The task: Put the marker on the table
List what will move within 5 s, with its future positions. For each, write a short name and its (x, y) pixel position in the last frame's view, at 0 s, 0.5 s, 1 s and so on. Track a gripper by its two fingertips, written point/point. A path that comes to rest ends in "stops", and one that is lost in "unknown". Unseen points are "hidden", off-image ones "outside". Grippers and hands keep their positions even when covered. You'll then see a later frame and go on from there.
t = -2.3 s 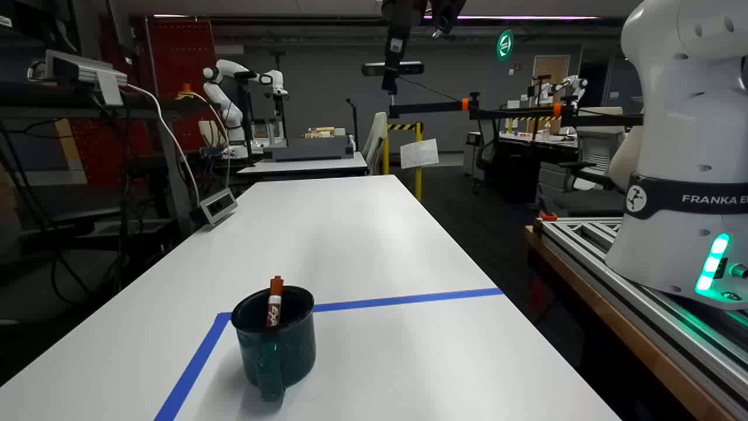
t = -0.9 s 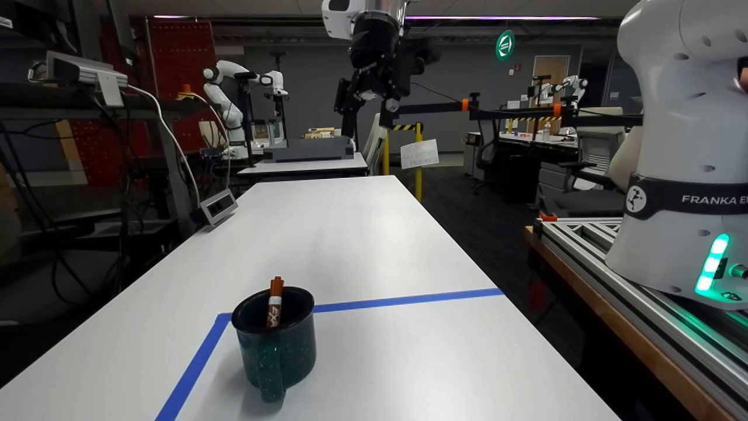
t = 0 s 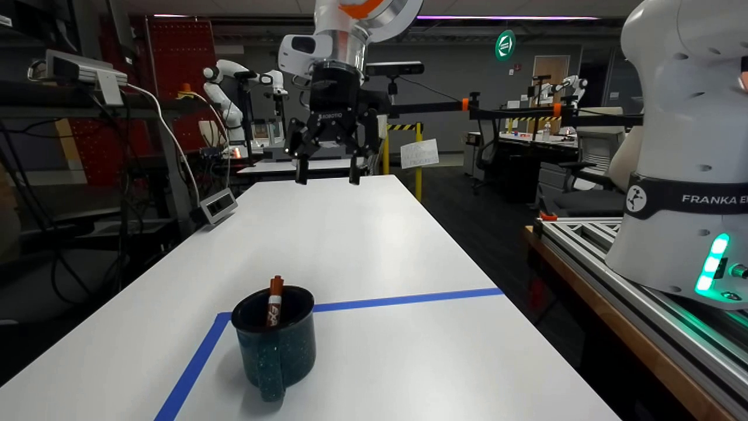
gripper: (303, 186)/(353, 186) (276, 210)/(329, 213) (259, 221)/(317, 222) (265, 240)/(324, 240) (264, 243)/(323, 242) (262, 248)/(322, 248) (264, 268)/(313, 267) (264, 272)/(304, 272) (264, 283)/(291, 282) (268, 285)/(282, 285) (268, 292)/(288, 291)

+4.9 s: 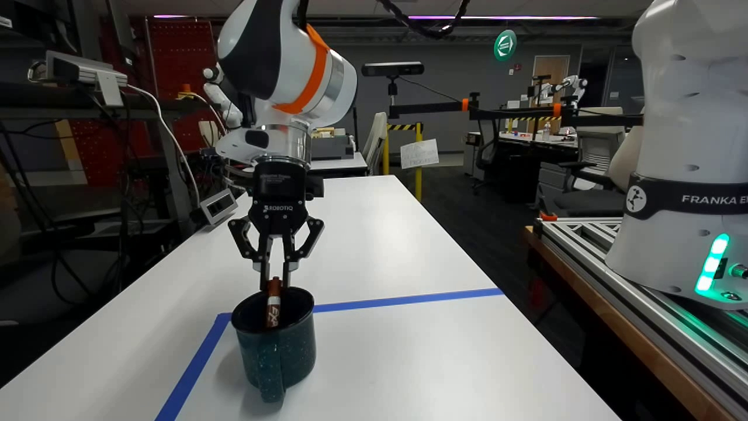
brown Expo marker: (272, 318) (275, 306) (277, 292) (305, 257) (359, 276) (382, 320) (387, 339) (379, 344) (371, 346) (364, 348) (357, 353)
gripper: (267, 289)/(287, 289) (272, 293)/(284, 292) (274, 266)/(287, 266) (302, 226)/(315, 226) (348, 246)/(361, 245) (369, 290)/(380, 287) (372, 315)/(383, 311) (360, 320)/(369, 316) (347, 330)/(360, 324) (330, 323)/(369, 309) (330, 288)/(383, 280)

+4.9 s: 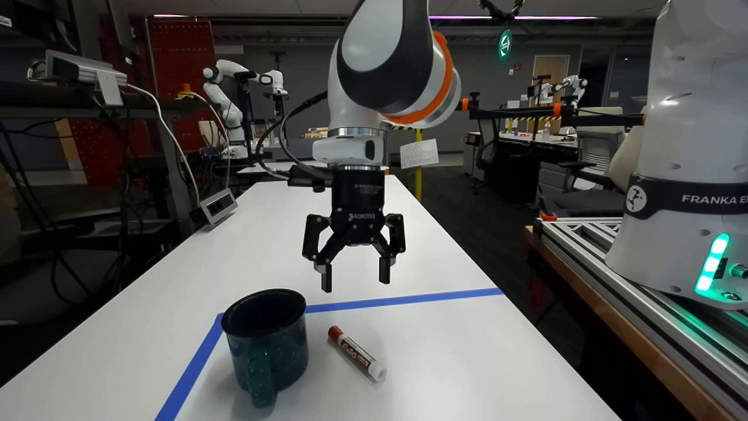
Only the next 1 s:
gripper: (330, 292)/(382, 283) (330, 267)/(390, 265) (330, 262)/(390, 263)

